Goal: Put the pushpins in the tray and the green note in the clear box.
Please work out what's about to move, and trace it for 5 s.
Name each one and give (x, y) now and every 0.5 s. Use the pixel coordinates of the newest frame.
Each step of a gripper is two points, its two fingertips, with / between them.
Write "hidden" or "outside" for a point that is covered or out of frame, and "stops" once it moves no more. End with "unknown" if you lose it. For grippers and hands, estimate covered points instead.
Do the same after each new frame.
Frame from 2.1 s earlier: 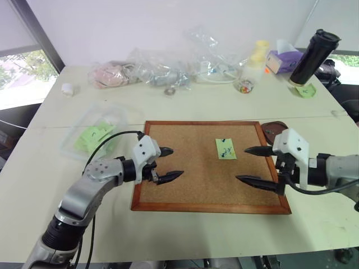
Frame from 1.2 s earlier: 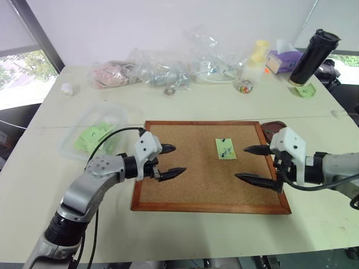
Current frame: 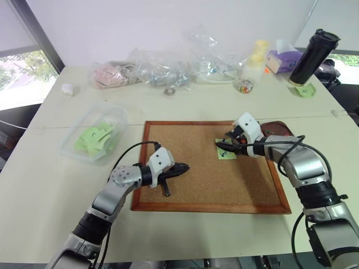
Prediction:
blue pushpin: (223, 140) (223, 140) (242, 130) (264, 122) (281, 131) (280, 132) (280, 132) hidden (280, 132) (280, 132) hidden
yellow pushpin: (233, 154) (233, 154) (233, 154) (233, 154) (233, 154) (233, 154) (233, 154) (233, 154) (233, 154) (233, 154) (247, 137)
right gripper: (225, 134)/(215, 143) (222, 139)/(218, 143) (241, 129)/(240, 130) (264, 120)/(262, 121) (282, 128)/(276, 130) (284, 126)/(265, 132) (268, 129)/(255, 137) (241, 142)/(234, 150) (235, 150)/(231, 155) (233, 151)/(231, 154) (247, 136)/(245, 137)

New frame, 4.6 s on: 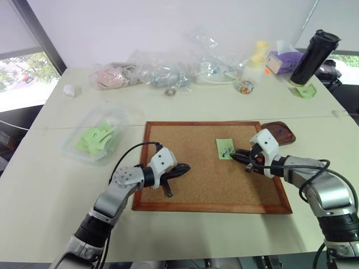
green paper note: (225, 149) (225, 149) (225, 149) (225, 149) (225, 149) (225, 149) (225, 149) (225, 149) (224, 149) (224, 146) (224, 142)
blue pushpin: (280, 132) hidden hidden hidden hidden hidden (287, 140) stops
yellow pushpin: (232, 154) (251, 133) (269, 119) (281, 132) (277, 128) hidden (275, 127) stops
right gripper: (232, 153)/(229, 155) (251, 131)/(249, 133) (268, 116)/(267, 118) (282, 130)/(279, 131) (283, 128)/(269, 132) (282, 119)/(262, 125) (252, 132)/(236, 142) (230, 146)/(219, 158) (225, 150)/(217, 160) (224, 149)/(218, 155) (223, 147)/(221, 149)

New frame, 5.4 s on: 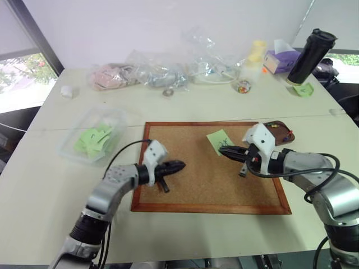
green paper note: (220, 142) (214, 142) (210, 140) (208, 142) (201, 147) (195, 157) (193, 161) (191, 157) (169, 137) (95, 127) (96, 139)
black pushpin: (221, 150) (215, 150) (210, 149) (211, 147) (228, 141) (264, 133) (276, 131) hidden hidden (276, 132) (276, 132)
left gripper: (184, 163)/(186, 165) (189, 136)/(197, 141) (207, 134)/(210, 133) (206, 136)/(207, 136) (199, 140)/(201, 140) (194, 150)/(196, 150) (193, 154)/(195, 154) (191, 150)/(193, 151) (167, 130)/(170, 130) (88, 113)/(94, 115) (94, 113)/(113, 122)
right gripper: (220, 148)/(218, 150) (213, 149)/(212, 151) (209, 147)/(207, 150) (210, 146)/(209, 148) (227, 139)/(225, 141) (264, 131)/(262, 132) (278, 125)/(269, 128) (267, 117)/(248, 128) (219, 135)/(210, 158) (209, 136)/(201, 160) (216, 139)/(208, 161)

